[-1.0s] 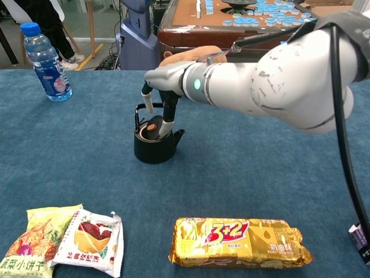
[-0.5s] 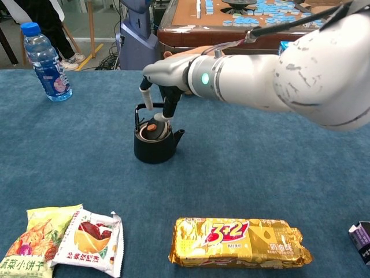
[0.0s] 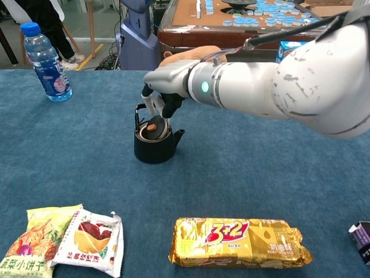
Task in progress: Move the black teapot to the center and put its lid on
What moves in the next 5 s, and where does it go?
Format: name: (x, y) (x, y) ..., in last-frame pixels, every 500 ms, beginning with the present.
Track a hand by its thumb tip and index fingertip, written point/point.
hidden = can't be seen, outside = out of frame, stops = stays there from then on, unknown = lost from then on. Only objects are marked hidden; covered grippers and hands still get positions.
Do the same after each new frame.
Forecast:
right robot hand: (160, 111)/(153, 114) (166, 114)/(159, 118) (172, 116)/(166, 120) (173, 115)/(167, 120) (171, 115)/(164, 119) (171, 119)/(164, 122) (181, 107)/(177, 107) (230, 97)/(227, 86) (301, 108)/(293, 84) outside outside

